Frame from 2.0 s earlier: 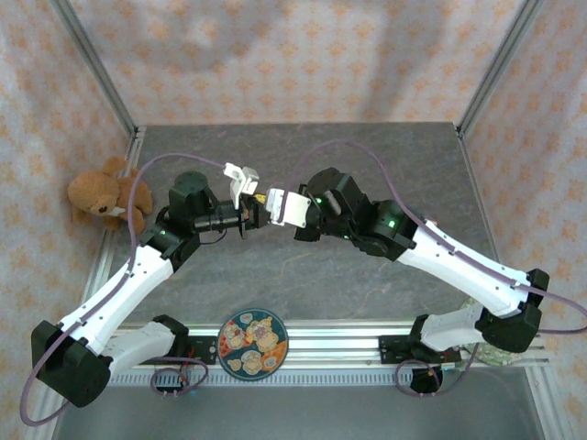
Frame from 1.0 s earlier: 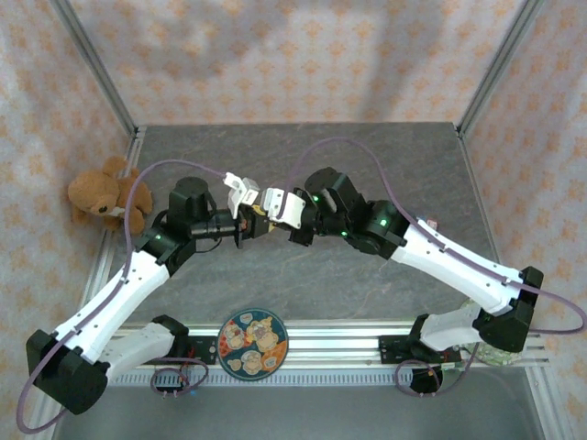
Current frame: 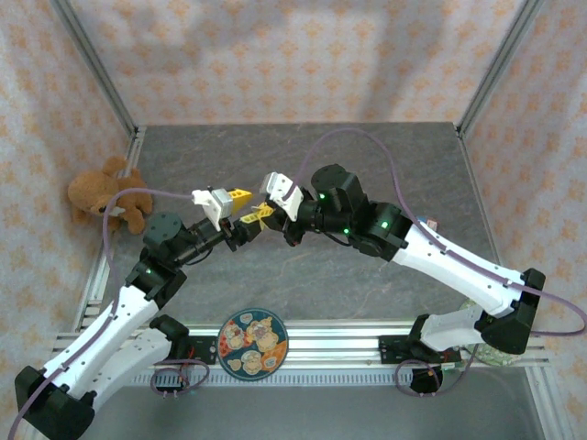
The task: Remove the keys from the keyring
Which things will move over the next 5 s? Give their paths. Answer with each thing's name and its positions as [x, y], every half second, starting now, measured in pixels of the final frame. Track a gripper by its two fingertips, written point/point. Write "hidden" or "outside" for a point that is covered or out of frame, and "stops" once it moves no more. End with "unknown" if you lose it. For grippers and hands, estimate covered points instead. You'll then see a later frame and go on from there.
keyring with blue key: [255, 210] [248, 214] [253, 207] [257, 201] [257, 200] [263, 197] [269, 195] [276, 205] [279, 192] [274, 196] [272, 199]
robot's left gripper: [253, 195]/[266, 211] [252, 194]/[267, 211] [248, 194]/[265, 210] [256, 190]/[272, 206] [255, 187]/[265, 197] [260, 189]/[262, 190] [264, 193]/[264, 193] [275, 205]/[275, 205] [268, 194]/[277, 206] [262, 192]/[274, 208] [256, 189]/[270, 207]
robot's right gripper: [258, 213]/[258, 213] [252, 213]/[252, 213] [259, 203]/[260, 203] [260, 204]/[261, 204] [262, 201]/[262, 201] [263, 196]/[263, 196] [269, 197]/[269, 197] [281, 211]/[282, 211] [279, 201]/[279, 201] [275, 203]/[275, 203] [275, 202]/[275, 202]

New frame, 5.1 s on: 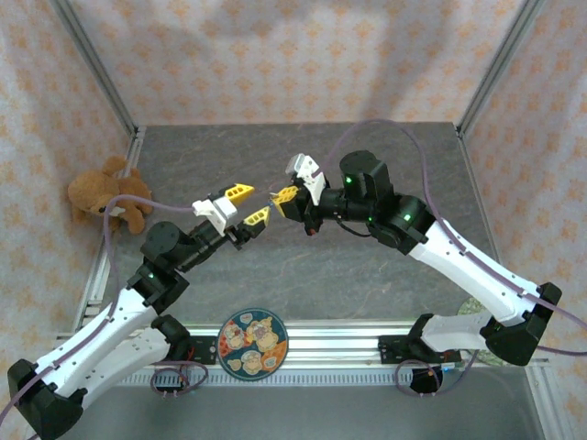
keyring with blue key: [271, 200] [271, 200] [272, 199] [271, 198] [273, 194] [275, 191] [277, 189] stops
robot's left gripper: [253, 188]/[268, 206] [261, 190]/[276, 209] [266, 186]/[280, 203] [269, 186]/[281, 202] [268, 186]/[279, 200] [268, 185]/[280, 200] [272, 182]/[279, 191] [276, 187]/[276, 187] [276, 187]/[281, 194] [276, 183]/[284, 194] [281, 188]/[281, 189]
robot's right gripper: [275, 201]/[275, 201] [277, 201]/[277, 201] [275, 203]/[275, 203] [274, 203]/[274, 203] [277, 198]/[277, 198] [276, 196]/[277, 196] [277, 196]/[277, 196] [282, 193]/[282, 193] stops

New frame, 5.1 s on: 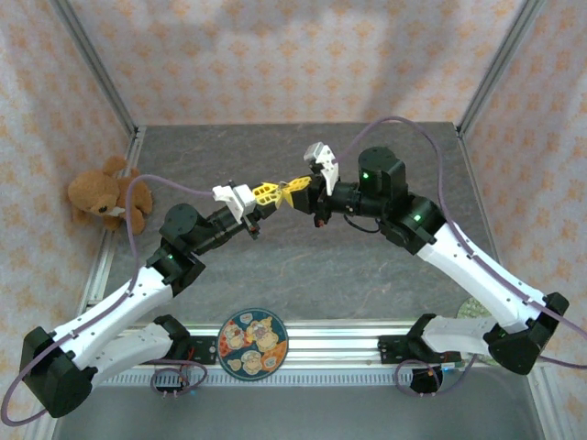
keyring with blue key: [282, 187] [288, 196] [292, 204] [293, 210] [291, 212] hidden hidden hidden hidden hidden [269, 218]
robot's left gripper: [281, 188]/[281, 189] [283, 196]/[283, 196] [288, 200]/[288, 200] [289, 205]/[289, 205] [287, 209]/[287, 209] [283, 211]/[283, 212] [276, 206]/[276, 207] [271, 204]/[272, 204] [266, 202]/[266, 203] [269, 210]/[269, 210] [272, 215]/[272, 215]
robot's right gripper: [285, 191]/[285, 191] [291, 201]/[291, 201] [297, 208]/[297, 208] [296, 214]/[296, 214] [292, 218]/[292, 218] [287, 219]/[287, 219] [277, 214]/[277, 214] [271, 211]/[271, 211] [263, 209]/[263, 209] [267, 219]/[267, 219] [271, 225]/[271, 225]

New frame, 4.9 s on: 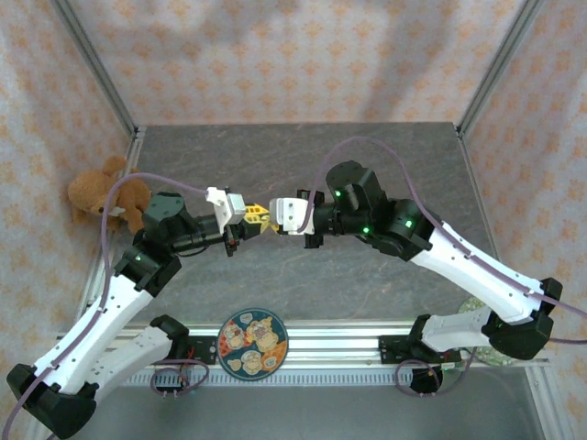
keyring with blue key: [268, 217] [274, 219] [272, 208] [272, 206] [273, 206] [273, 206] [274, 211] [274, 215] hidden hidden hidden
robot's left gripper: [271, 213]/[271, 214] [275, 214]/[275, 215] [272, 203]/[272, 203] [270, 198]/[270, 198] [273, 205]/[273, 205] [271, 200]/[271, 201] [279, 208]/[279, 208] [276, 213]/[277, 213] [272, 216]/[272, 216] [266, 214]/[266, 214] [256, 207]/[256, 207]
robot's right gripper: [270, 224]/[270, 224] [275, 225]/[275, 225] [272, 211]/[273, 211] [272, 206]/[272, 206] [276, 215]/[276, 215] [275, 210]/[275, 210] [282, 220]/[282, 220] [278, 225]/[278, 225] [270, 225]/[270, 225] [259, 224]/[259, 224] [248, 214]/[248, 214]

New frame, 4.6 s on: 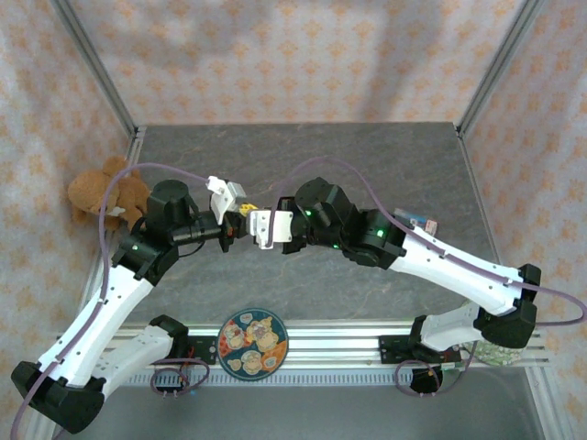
keyring with blue key: hidden hidden [244, 196] [250, 196] [259, 196] [269, 195] [272, 195] [271, 193] [271, 193] [271, 188] [271, 187]
robot's left gripper: [264, 213]/[264, 213] [254, 207]/[254, 207] [239, 188]/[249, 196] [234, 186]/[250, 201] [234, 190]/[252, 203] [244, 190]/[261, 201] [263, 188]/[281, 206] [270, 182]/[283, 194] [271, 182]/[284, 193] [275, 184]/[283, 191] [276, 183]/[280, 187]
robot's right gripper: [257, 223]/[257, 223] [246, 213]/[246, 213] [247, 199]/[247, 199] [261, 194]/[261, 194] [280, 183]/[280, 183] [284, 192]/[284, 192] [276, 195]/[276, 195] [275, 196]/[275, 196] [274, 194]/[274, 194] stops

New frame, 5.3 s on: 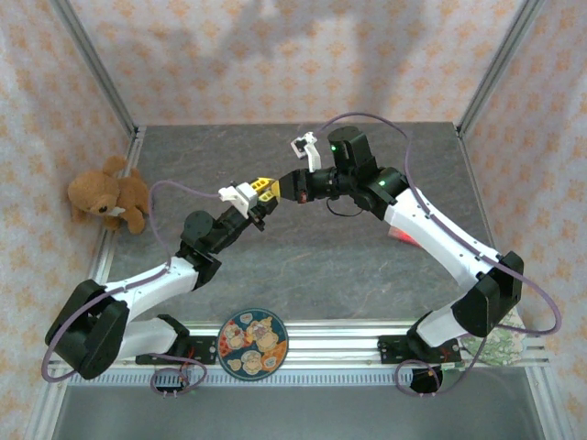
keyring with blue key: [271, 187] [271, 184] [273, 184] [277, 186] [286, 193] [292, 203] [293, 209] hidden hidden hidden hidden
robot's left gripper: [274, 180]/[279, 185] [278, 183]/[279, 184] [278, 181]/[279, 182] [279, 184]/[280, 185] [290, 192]/[291, 193] [294, 202]/[295, 203] [296, 206]/[296, 207] [293, 207]/[293, 208] [284, 210]/[284, 211] [277, 207]/[277, 208] [269, 207]/[270, 208]
robot's right gripper: [274, 189]/[274, 189] [275, 188]/[275, 188] [275, 187]/[275, 187] [280, 189]/[280, 189] [293, 197]/[293, 197] [295, 208]/[295, 208] [295, 214]/[295, 214] [289, 216]/[289, 216] [278, 216]/[278, 216] [269, 212]/[269, 212] [258, 210]/[258, 210]

